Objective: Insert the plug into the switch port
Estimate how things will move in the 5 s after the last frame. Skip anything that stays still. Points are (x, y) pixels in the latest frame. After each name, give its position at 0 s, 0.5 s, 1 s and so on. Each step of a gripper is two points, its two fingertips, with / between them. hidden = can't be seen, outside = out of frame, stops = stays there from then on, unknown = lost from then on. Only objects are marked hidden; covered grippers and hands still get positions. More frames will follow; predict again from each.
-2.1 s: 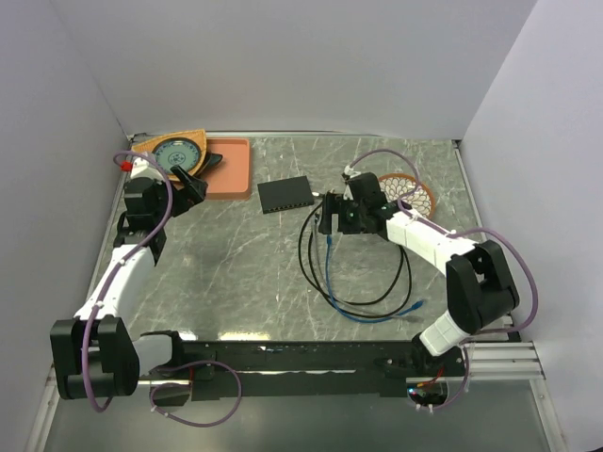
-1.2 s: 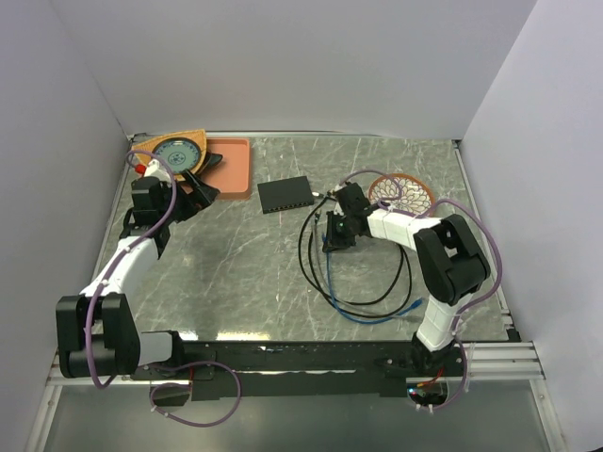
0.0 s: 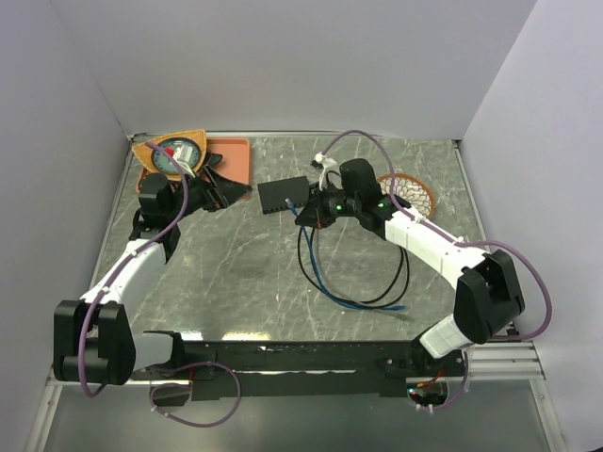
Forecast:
blue ethernet cable: (332, 278) (331, 278) (329, 277) (326, 275) (322, 274) (320, 273) (320, 273) (318, 273) (316, 272) stops
grey ethernet cable: (345, 288) (344, 288) (343, 287) (340, 286) (337, 285) (335, 284) (335, 284) (334, 284) stops
robot's left gripper: (237, 190)/(250, 187) (268, 194)/(279, 193) (282, 199)/(290, 198) (280, 196)/(291, 196) (277, 190)/(288, 191) (279, 193)/(284, 194) (283, 193)/(283, 193) (281, 194)/(281, 194) (281, 191)/(281, 191) stops
robot's right gripper: (297, 221)/(297, 221) (295, 221)/(295, 221) (291, 222)/(291, 222) (286, 217)/(286, 217) (287, 216)/(287, 216) (287, 214)/(287, 214) (288, 215)/(288, 215) (287, 213)/(295, 206) (290, 210)/(298, 200) (290, 208)/(296, 198) (288, 204)/(292, 197)

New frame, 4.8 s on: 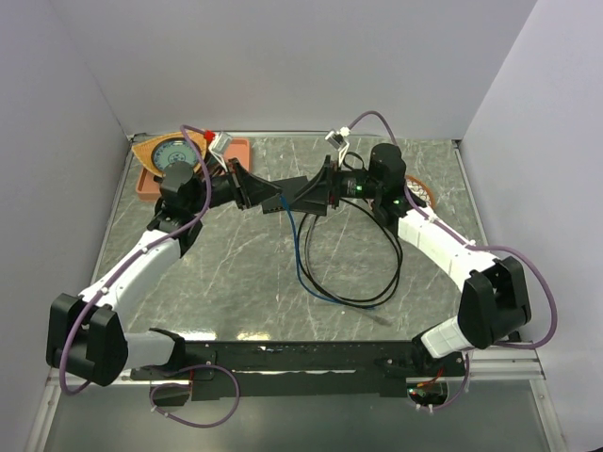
blue ethernet cable: (314, 271) (311, 272) (310, 272) (310, 272) (316, 272) (322, 274) (331, 279) (339, 283) (343, 285) stops
black network switch: (285, 194) (285, 194) (285, 194) (285, 194) (285, 194) (285, 194) (285, 194) (285, 194) (285, 194) (281, 205) (263, 232)
robot's left gripper: (282, 189)/(282, 189) (281, 188)/(281, 188) (281, 188)/(281, 188) (281, 188)/(281, 188) (275, 183)/(284, 188) (255, 155)/(273, 155) (257, 143)/(280, 135) (276, 163)/(301, 161) (286, 178)/(311, 180) (280, 187)/(304, 187) (258, 212)/(284, 209)
robot's right gripper: (289, 205)/(294, 195) (286, 201)/(287, 197) (281, 207)/(281, 204) (280, 206)/(280, 205) (284, 204)/(284, 204) (302, 209)/(302, 209) (320, 208)/(320, 208) (326, 215)/(326, 215) (327, 218)/(327, 218) (327, 220)/(327, 220) (322, 225)/(322, 225)

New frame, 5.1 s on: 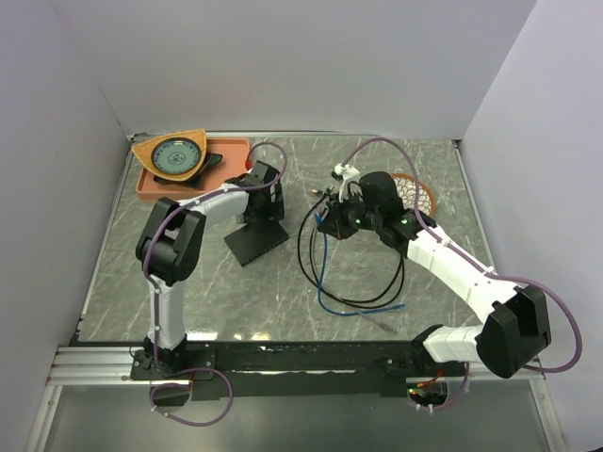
blue ethernet cable: (342, 288) (337, 288) (342, 304) (340, 309) stops
robot's left gripper: (250, 221)/(278, 218) (227, 198)/(254, 189) (229, 236)/(252, 224) (234, 241)/(253, 229) (235, 234)/(254, 223) (241, 242)/(256, 233) (244, 243)/(260, 234) (247, 242)/(260, 233) stops
robot's right gripper: (320, 227)/(320, 227) (305, 231)/(305, 231) (290, 257)/(290, 257) (286, 272)/(286, 272) (283, 274)/(283, 274) (281, 279)/(281, 279) stops

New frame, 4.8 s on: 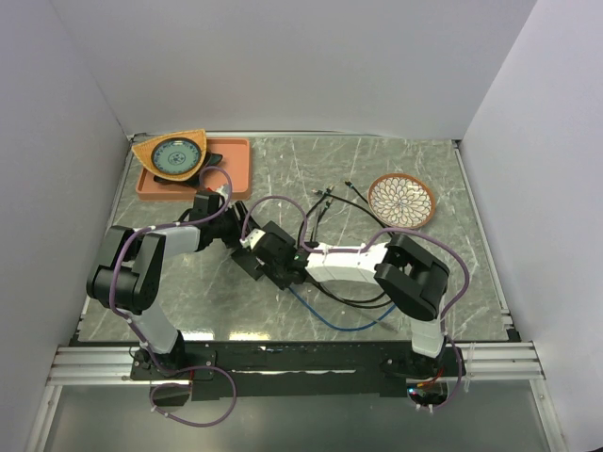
robot's left gripper: (249, 240)/(263, 232) (249, 240)/(264, 232) (249, 241)/(262, 233) (249, 242)/(260, 236) (249, 242)/(260, 236) (245, 242)/(256, 236) (245, 240)/(256, 235) (245, 240)/(256, 234) (245, 239)/(257, 234) (243, 242)/(262, 232) (233, 250)/(257, 238)
robot's right gripper: (279, 279)/(279, 279) (279, 279)/(279, 279) (278, 277)/(278, 277) (278, 276)/(278, 276) (277, 276)/(277, 276) (275, 274)/(275, 274) (276, 271)/(276, 271) (276, 270)/(276, 270) (276, 271)/(276, 271) (272, 273)/(276, 270) (261, 273)/(282, 256)

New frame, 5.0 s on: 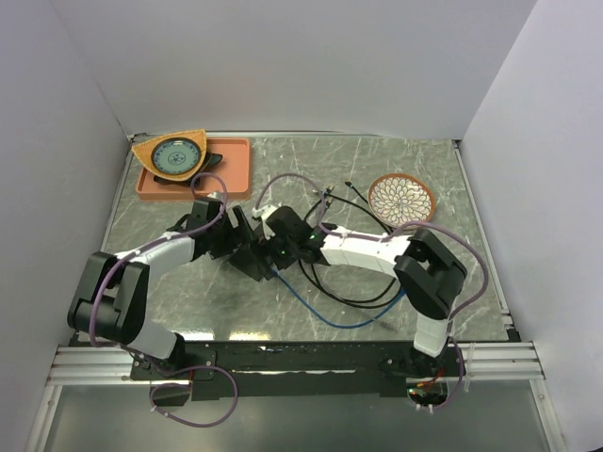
grey ethernet cable: (337, 287) (337, 287) (337, 287) (341, 287) (352, 269) (370, 223) (366, 228) (343, 273) (334, 290) stops
robot's left gripper: (232, 250)/(256, 238) (227, 222)/(252, 212) (230, 222)/(255, 211) (232, 225)/(256, 216) (232, 228)/(256, 218) (232, 228)/(256, 219) (232, 226)/(256, 216) (223, 224)/(247, 213) (222, 228)/(245, 215) (221, 237)/(240, 221) (220, 238)/(239, 221)
robot's right gripper: (261, 271)/(283, 254) (291, 226)/(318, 218) (307, 235)/(324, 232) (314, 240)/(314, 240) (330, 201)/(330, 201) (383, 153)/(383, 153) (322, 222)/(322, 222) (291, 283)/(299, 270) (269, 281)/(279, 262) (265, 287)/(273, 271) (262, 283)/(267, 273)

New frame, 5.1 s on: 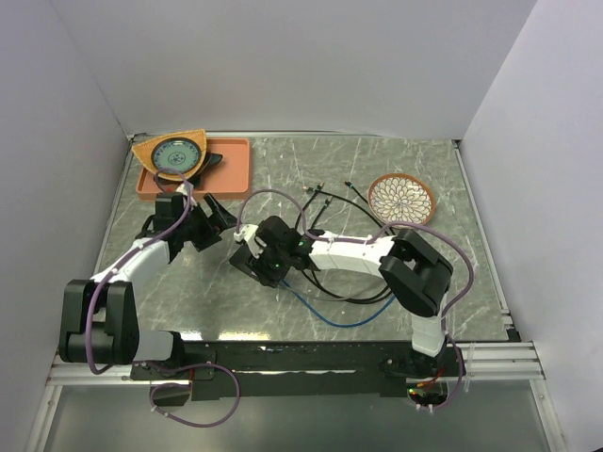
grey ethernet cable: (334, 290) (334, 290) (337, 276) (341, 270) stops
robot's left gripper: (220, 237)/(239, 221) (220, 235)/(238, 219) (231, 224)/(246, 215) (264, 220)/(275, 219) (272, 222)/(277, 222) (275, 219)/(275, 219) (273, 221)/(273, 221) (273, 221)/(273, 221) (273, 221)/(273, 221) (273, 221)/(273, 221) (262, 220)/(276, 213)
robot's right gripper: (262, 284)/(268, 274) (267, 280)/(267, 280) (276, 243)/(276, 243) (280, 242)/(280, 242) (279, 239)/(279, 239) (281, 238)/(286, 233) (275, 232)/(295, 212) (278, 238)/(287, 229) (277, 240)/(283, 233) (280, 237)/(280, 237) (286, 241)/(286, 241)

